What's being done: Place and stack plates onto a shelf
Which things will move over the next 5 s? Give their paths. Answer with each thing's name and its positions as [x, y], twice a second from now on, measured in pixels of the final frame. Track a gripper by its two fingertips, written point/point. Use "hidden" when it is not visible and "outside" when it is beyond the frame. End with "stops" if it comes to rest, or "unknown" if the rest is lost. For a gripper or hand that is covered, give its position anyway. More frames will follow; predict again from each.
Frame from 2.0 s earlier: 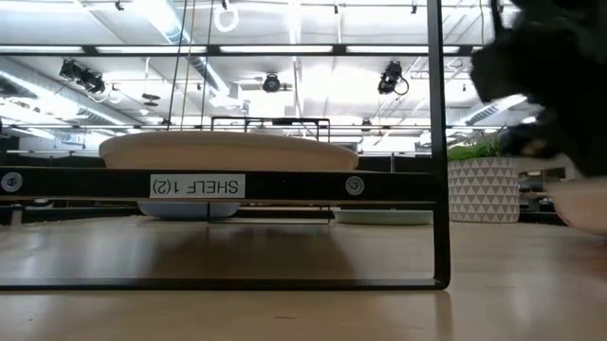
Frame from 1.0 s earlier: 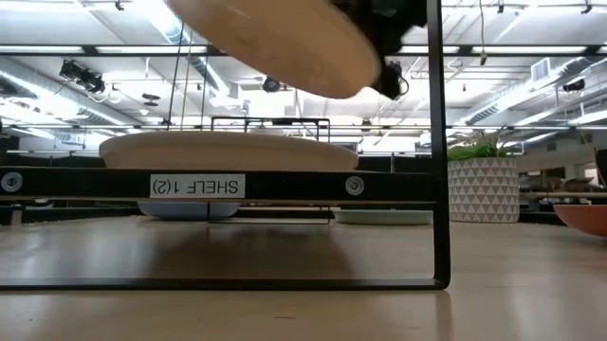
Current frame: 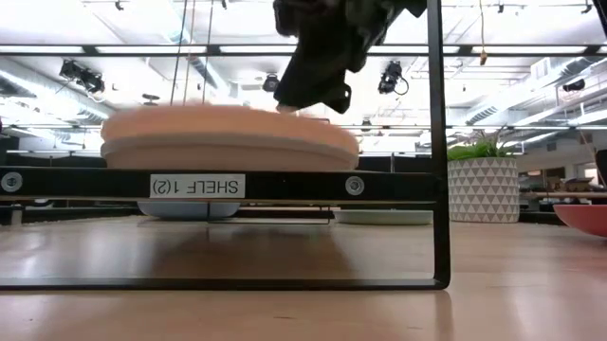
red-orange plate: [596, 220] [596, 220] [596, 220] [596, 220] [558, 197] [496, 160] [406, 125] [287, 119] hidden hidden hidden
robot's right gripper: [281, 99]/[283, 109] [325, 89]/[323, 100] [472, 112]/[461, 118] [586, 190]/[556, 195] [594, 230]/[573, 231] [542, 181]/[542, 181] [414, 134]/[414, 134] [320, 121]/[320, 121] [322, 139]/[326, 141] [324, 125]/[327, 129] [322, 124]/[328, 131]

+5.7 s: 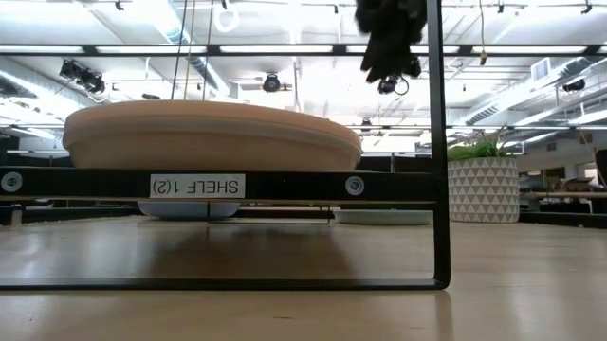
terracotta plate: hidden hidden hidden hidden hidden hidden [6, 28] [75, 26] [161, 24] [193, 83] [215, 118]
robot's left gripper: outside [11, 117]/outside [2, 188]/outside outside outside outside outside [100, 48]/[99, 47] [185, 41]/[185, 40] [192, 101]/[192, 99] [196, 99]/[198, 89]
robot's right gripper: [363, 71]/[368, 82] [371, 30]/[375, 42] [371, 25]/[374, 38] stops

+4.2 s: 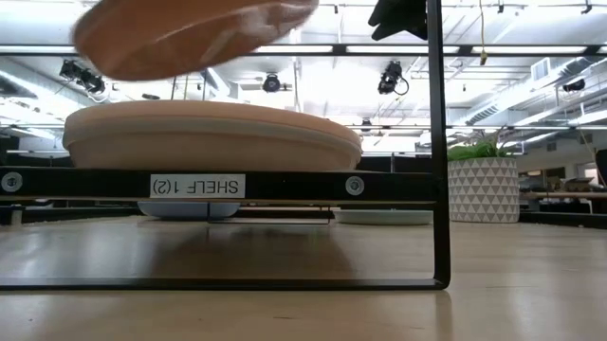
terracotta plate: [195, 23] [203, 111] [215, 118] stops
green plate: [386, 217] [386, 217] [386, 217] [386, 217] [386, 217] [386, 217] [392, 213] [401, 212] [416, 209] [400, 165] [376, 96]
robot's left gripper: [197, 63]/[197, 62] [193, 105]/[195, 101] [205, 77]/[206, 65] [202, 33]/[204, 24] outside outside outside outside outside outside outside
robot's right gripper: [371, 25]/[375, 38] [371, 24]/[375, 37] [374, 30]/[377, 42] [403, 97]/[406, 105] [408, 161]/[406, 163] [402, 191]/[400, 191] [428, 220]/[426, 217] [429, 221]/[427, 219] [421, 212]/[420, 212] [397, 149]/[397, 149] [369, 37]/[369, 37]

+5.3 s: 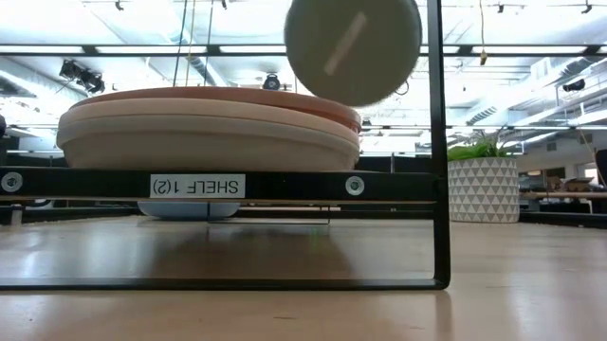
green plate: [353, 39] [281, 18] [237, 42] [229, 92] [229, 102] stops
blue plate: [189, 209] [189, 209] [189, 209] [189, 209] [189, 209] [189, 209] [188, 209] [184, 207] [179, 205] [161, 207] hidden
robot's left gripper: outside outside outside outside [176, 9]/outside [202, 101]/[208, 93] [181, 168]/[188, 164] [170, 186]/[175, 185] [168, 215]/[171, 217] [167, 191]/[168, 191] [198, 92]/[198, 91]
robot's right gripper: outside outside outside outside outside outside outside outside/[330, 13] [328, 1]/[329, 15] [327, 8]/[328, 21] [328, 32]/[330, 42]

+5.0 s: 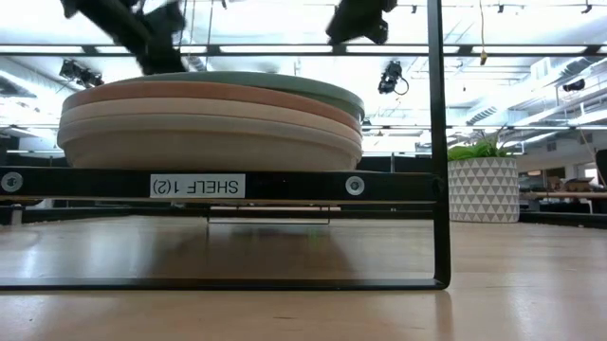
blue plate: hidden [234, 39] [261, 53] hidden hidden hidden hidden hidden hidden hidden hidden
robot's left gripper: [198, 92]/[198, 91] [201, 13]/[200, 13] [201, 49]/[200, 49] [229, 125]/[219, 125] [230, 75]/[219, 68] [185, 37]/[185, 36] [153, 33]/[153, 33] [154, 52]/[154, 52] [158, 81]/[158, 81] [154, 101]/[154, 99] [154, 101]/[154, 99]
robot's right gripper: [328, 32]/[330, 42] [383, 42]/[388, 46] [383, 40]/[389, 45] [383, 37]/[389, 43] [390, 43]/[395, 48] [415, 59]/[419, 68] [455, 73]/[456, 79] [469, 104]/[470, 108] [469, 123]/[469, 127] stops

